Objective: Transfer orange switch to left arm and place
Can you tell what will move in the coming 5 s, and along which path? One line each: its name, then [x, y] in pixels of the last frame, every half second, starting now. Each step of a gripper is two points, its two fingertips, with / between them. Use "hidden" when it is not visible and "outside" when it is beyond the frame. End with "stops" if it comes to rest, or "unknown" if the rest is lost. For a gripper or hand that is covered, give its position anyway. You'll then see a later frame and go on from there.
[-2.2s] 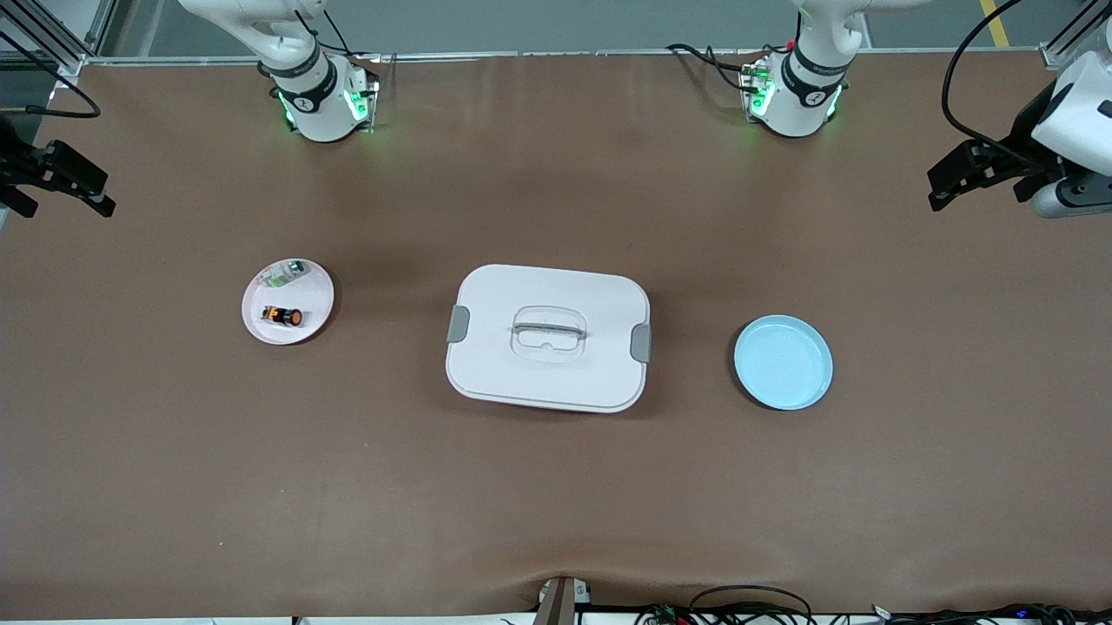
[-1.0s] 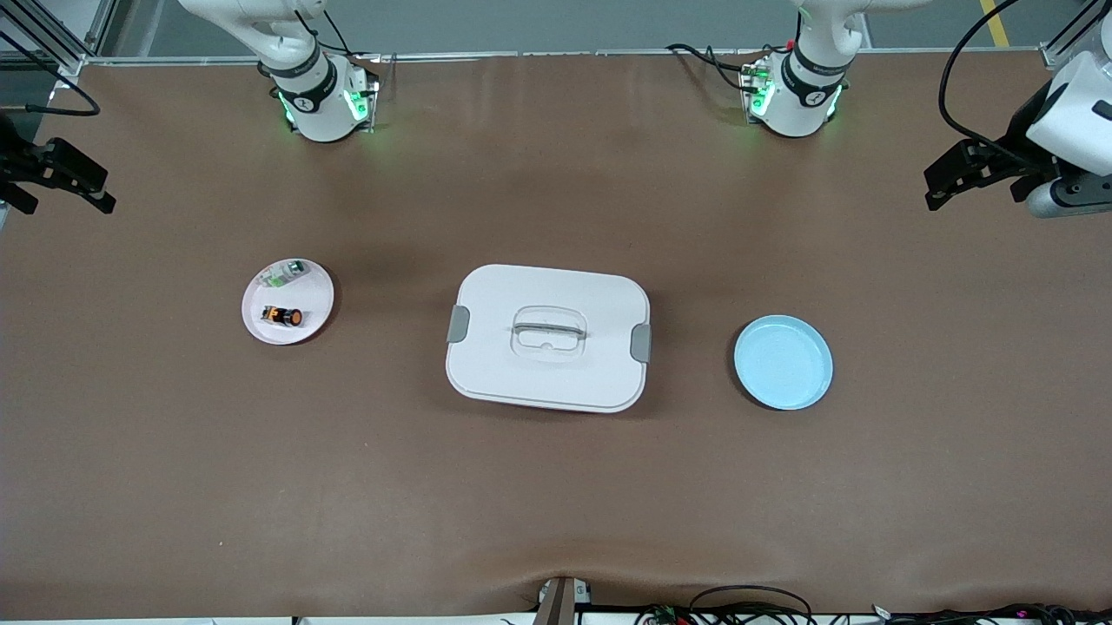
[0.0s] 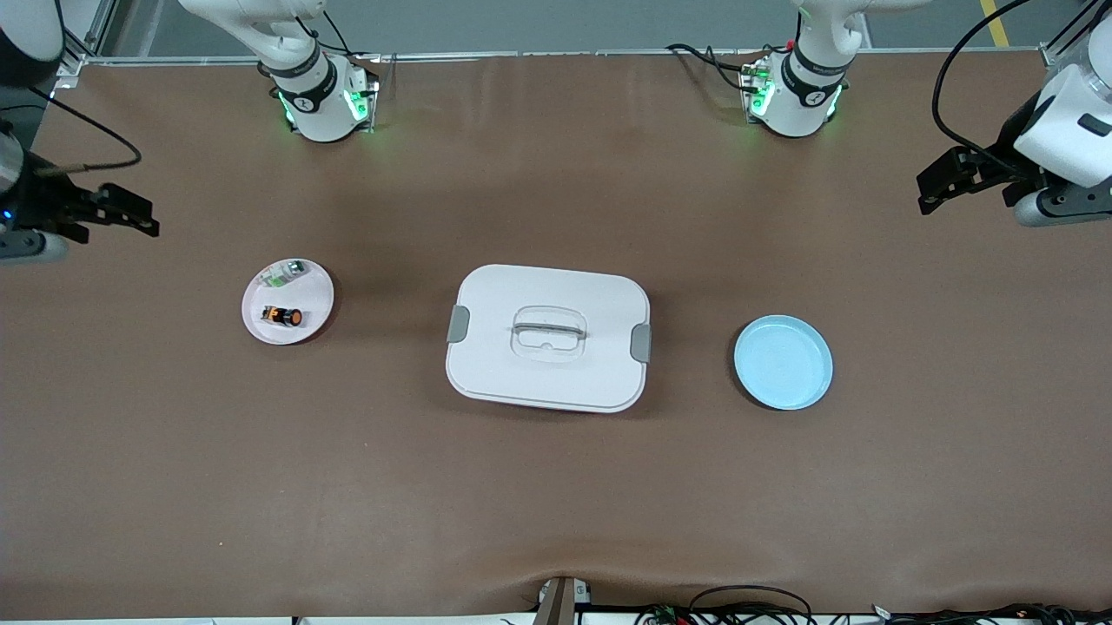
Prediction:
robot's left gripper: [926, 207]/[1003, 200] [927, 208]/[1004, 200] [928, 207]/[1005, 200] [927, 207]/[1004, 200] [925, 208]/[1002, 200] [925, 208]/[1002, 200] [925, 208]/[1002, 200] [924, 209]/[1001, 202] [911, 217]/[988, 212] [872, 214]/[948, 210] [812, 232]/[884, 226]
robot's right gripper: [90, 236]/[155, 230] [135, 282]/[193, 279] [184, 303]/[235, 300] [206, 305]/[254, 304] [219, 317]/[265, 317] [234, 311]/[277, 311] [245, 311]/[286, 313] [252, 311]/[293, 313] [258, 312]/[297, 315] stops

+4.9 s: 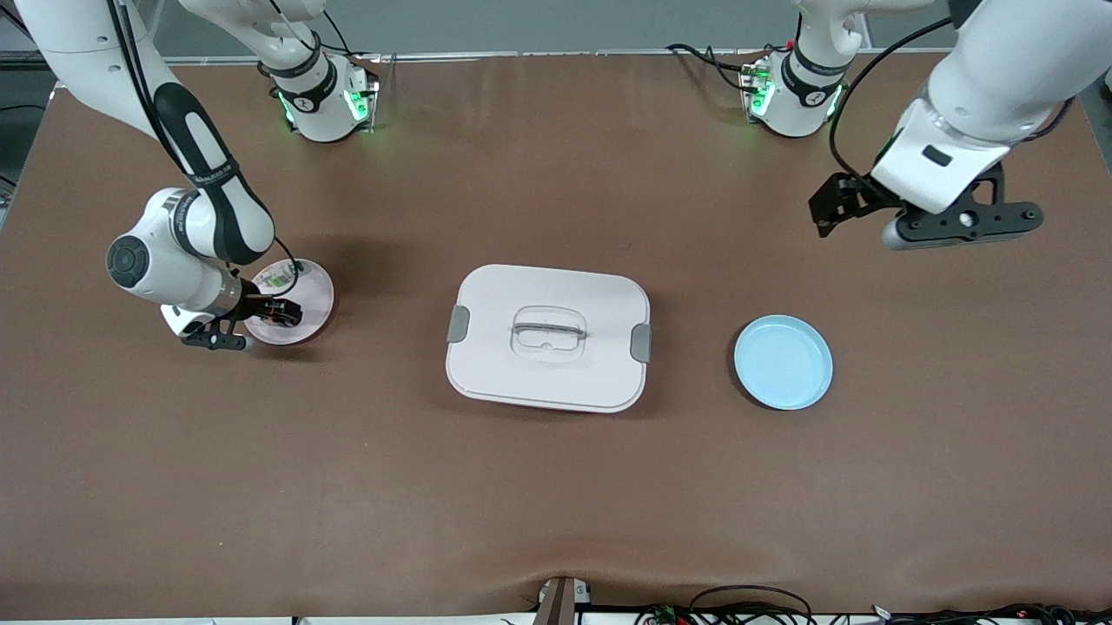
orange and black switch: [281, 316] [283, 307] [279, 292] [292, 275] [371, 256] [448, 233] [506, 224] [553, 220] [571, 215] [574, 219] [579, 226]
robot's left gripper: [824, 230]/[896, 223] [807, 232]/[879, 226] [812, 240]/[883, 233] [809, 254]/[880, 248] [798, 257]/[867, 253] [763, 240]/[826, 239] [687, 214]/[745, 222] [625, 196]/[676, 208] [591, 198]/[636, 210] [573, 205]/[614, 219] [559, 224]/[583, 232]
robot's right gripper: [266, 314]/[296, 316] [269, 305]/[298, 307] [261, 287]/[292, 290] [264, 263]/[299, 273] [362, 232]/[396, 252] [433, 209]/[462, 237] [502, 208]/[525, 243] [554, 208]/[574, 245] [576, 201]/[594, 239] stops

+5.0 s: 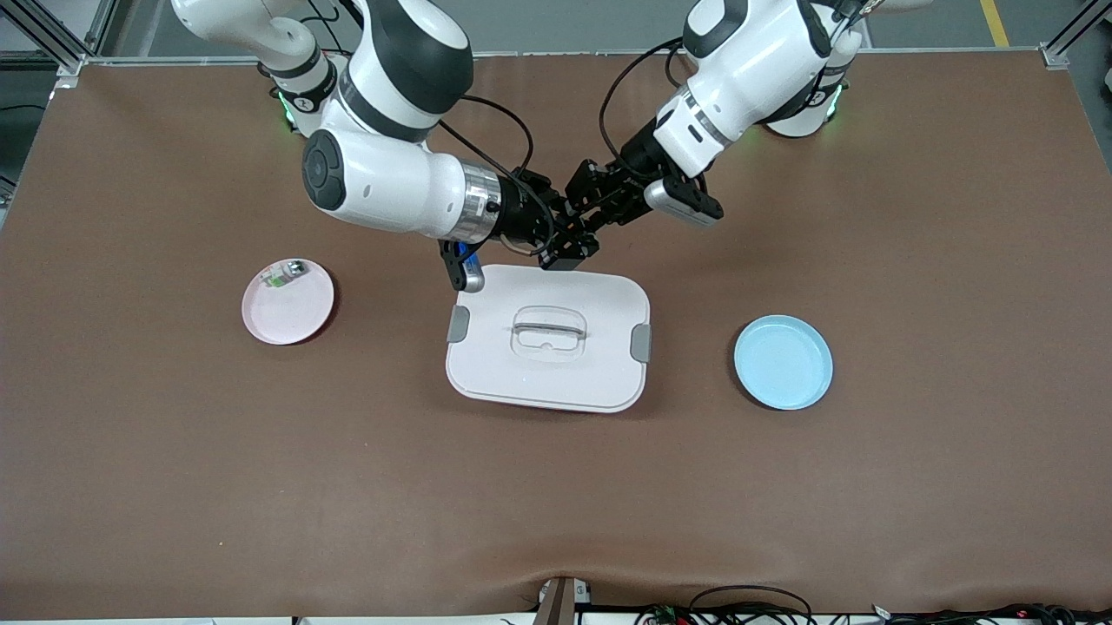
orange and black switch: [579, 226] [579, 228] [607, 259] [681, 281] [757, 303] [818, 319] [827, 335] [805, 356] [790, 361] [780, 361] [780, 361]
robot's left gripper: [559, 224]/[583, 232] [561, 226]/[580, 232] [581, 244]/[599, 249] [654, 274]/[675, 278] [736, 286]/[759, 293] [812, 299]/[833, 313] [836, 323]/[850, 342] [817, 346]/[824, 366] [798, 352]/[803, 371] [784, 349]/[789, 369] [795, 356]/[813, 400]
robot's right gripper: [576, 209]/[594, 247] [576, 210]/[594, 249] [572, 202]/[596, 253] [546, 215]/[570, 266] [448, 203]/[484, 243] [348, 195]/[398, 211] [256, 210]/[315, 213] [172, 225]/[231, 224] [104, 226]/[166, 229] [39, 225]/[111, 230] [19, 232]/[92, 232]

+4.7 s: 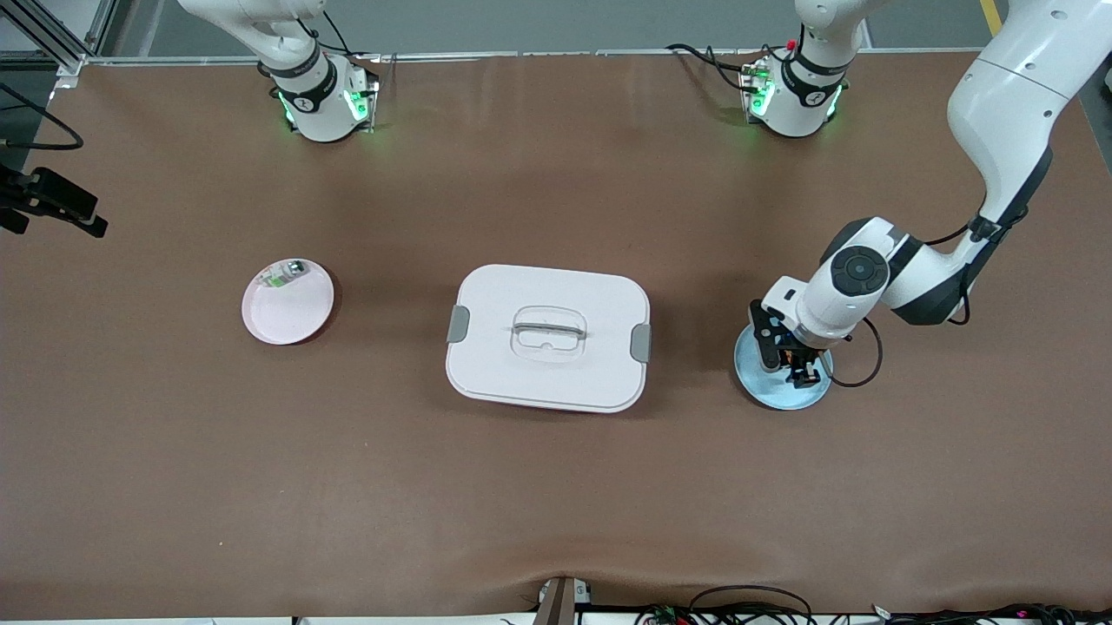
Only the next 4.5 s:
robot's left gripper: [784, 347]/[793, 379] [803, 360]/[828, 406] [824, 345]/[871, 387] [831, 342]/[895, 365] [857, 341]/[929, 356] [903, 284]/[980, 290] [933, 202]/[1012, 205] [935, 174]/[1014, 176] stops

